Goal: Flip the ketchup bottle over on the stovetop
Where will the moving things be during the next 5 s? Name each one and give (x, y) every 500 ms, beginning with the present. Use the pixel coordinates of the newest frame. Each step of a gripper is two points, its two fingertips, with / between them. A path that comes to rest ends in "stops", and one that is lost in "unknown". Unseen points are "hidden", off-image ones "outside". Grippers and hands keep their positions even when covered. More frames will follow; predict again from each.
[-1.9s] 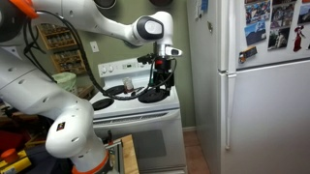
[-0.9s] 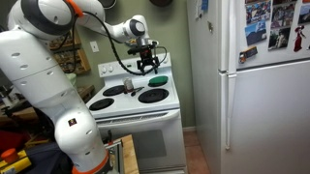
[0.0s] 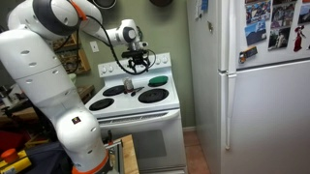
gripper: (148, 72)/(137, 73) (136, 74)/(125, 75) (136, 74)/(125, 74) (134, 74)/(124, 73) (133, 77)/(124, 75) (130, 80)/(121, 77) (131, 82)/(123, 79) (131, 82)/(126, 80) (131, 83)/(126, 81) (133, 84)/(128, 83) (132, 84)/(126, 84)

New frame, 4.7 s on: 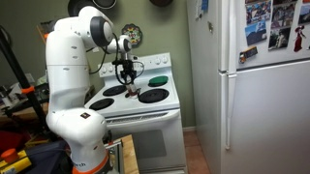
gripper: (133, 84)/(127, 84) (132, 83)/(126, 84) (132, 83)/(126, 84) (135, 89)/(129, 90) (136, 90)/(131, 90) (137, 89)/(130, 89) (139, 82)/(130, 82) (136, 83)/(126, 83) (132, 88)/(121, 88) (133, 88)/(122, 88) (136, 89)/(126, 89)

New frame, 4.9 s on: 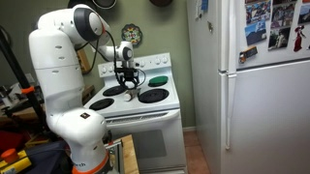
ketchup bottle: (131, 94) (130, 94) (130, 94) (129, 93) (125, 89) (123, 87) (124, 87) (123, 87) (122, 86) stops
gripper: (136, 89)/(125, 89) (135, 92)/(125, 91) (135, 94)/(126, 93) (133, 96)/(128, 95) (128, 92)/(124, 89) (123, 91)/(121, 88) (123, 89)/(121, 86) (122, 89)/(122, 85) (119, 87)/(120, 83) stops

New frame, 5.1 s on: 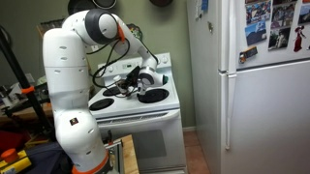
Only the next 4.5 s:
ketchup bottle: (121, 85) (121, 89) (121, 92) (122, 94) stops
gripper: (118, 86)/(121, 83) (118, 89)/(122, 86) (117, 90)/(121, 88) (117, 92)/(121, 90) (117, 93)/(121, 92) (116, 94)/(123, 91) (117, 93)/(125, 89) (119, 88)/(126, 84) (122, 83)/(126, 79) (126, 80)/(127, 76)

